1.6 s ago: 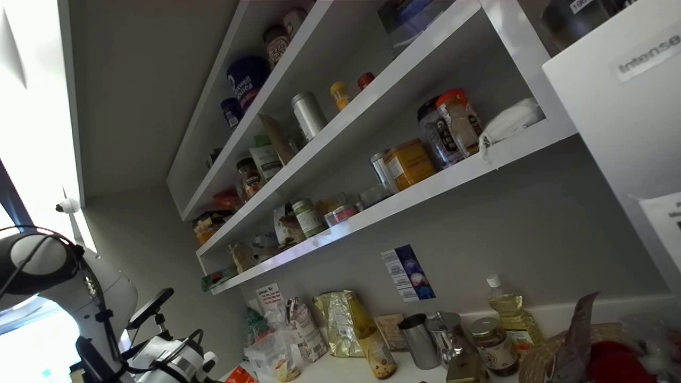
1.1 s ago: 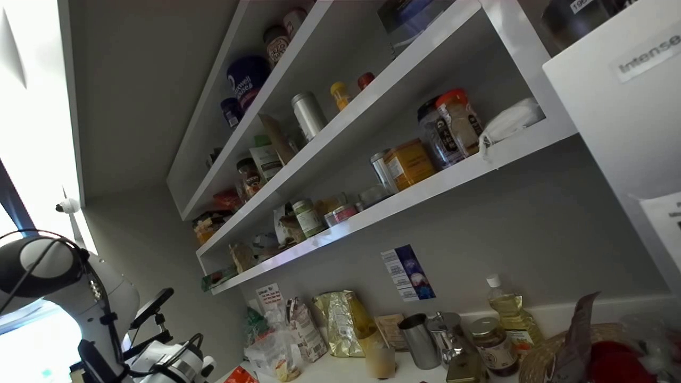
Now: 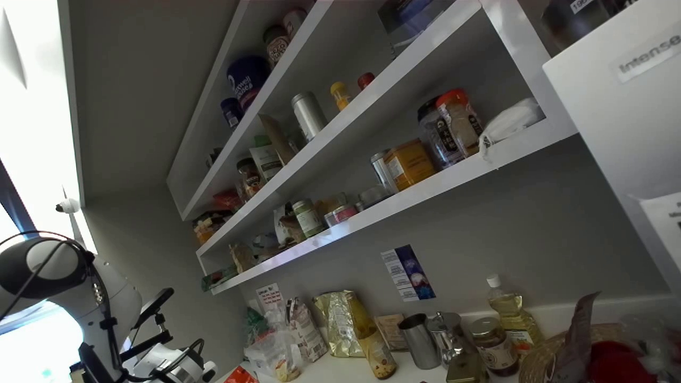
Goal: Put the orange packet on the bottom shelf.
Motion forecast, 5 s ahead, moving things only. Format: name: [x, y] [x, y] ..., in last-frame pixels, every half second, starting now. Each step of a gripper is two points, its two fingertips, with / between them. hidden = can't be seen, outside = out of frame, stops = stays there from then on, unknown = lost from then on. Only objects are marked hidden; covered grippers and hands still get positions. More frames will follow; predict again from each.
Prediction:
orange Tim Hortons packet: [244, 381] [244, 381] [244, 381] [244, 381] [244, 380] [245, 380] [245, 380] [245, 379] [233, 379] [222, 379] [211, 379]

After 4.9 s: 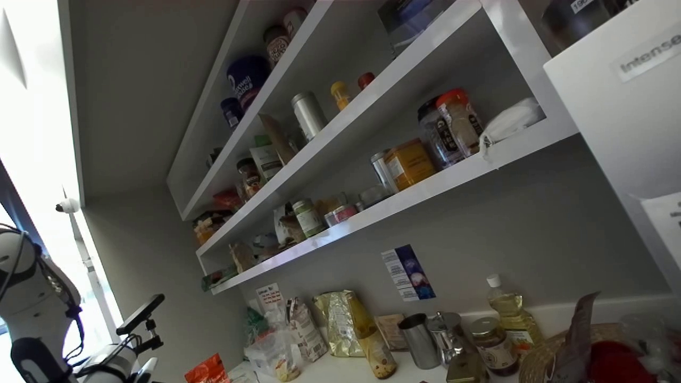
orange Tim Hortons packet: [212, 379] [204, 378] [198, 374] [210, 350] [238, 317] [263, 303] [274, 289] [288, 241] [311, 191] [338, 148] [355, 146]
gripper: outside outside outside [194, 364]/[195, 363] [224, 319]/[224, 319] [254, 316]/[254, 316] [261, 296]/[260, 296] [276, 249]/[276, 249] [296, 189]/[296, 190] [323, 145]/[323, 146] [347, 151]/[347, 152]

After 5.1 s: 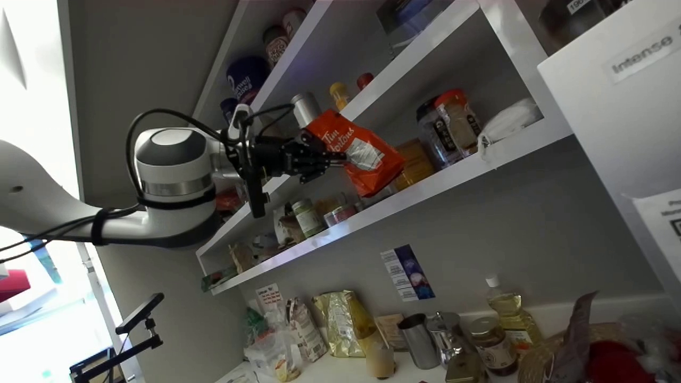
orange Tim Hortons packet: [355, 152] [361, 154] [370, 158] [379, 161] [381, 162] [378, 164] [379, 161] [383, 152] [387, 144] stops
gripper: [349, 159]/[349, 160] [355, 160]/[355, 160] [369, 169]/[368, 170] [375, 169]/[374, 170] [376, 173]/[375, 173] [373, 173]/[372, 174] [374, 170]/[373, 170] [374, 152]/[374, 152] [381, 150]/[380, 150] stops

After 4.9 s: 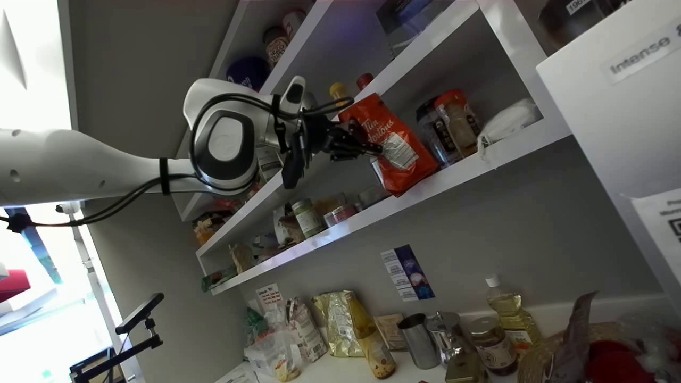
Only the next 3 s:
gripper: [384, 152]/[384, 153] [382, 161]/[382, 161] [387, 159]/[386, 160] [394, 153]/[383, 165] [388, 154]/[369, 175] [364, 161]/[350, 185] [324, 186]/[315, 210]

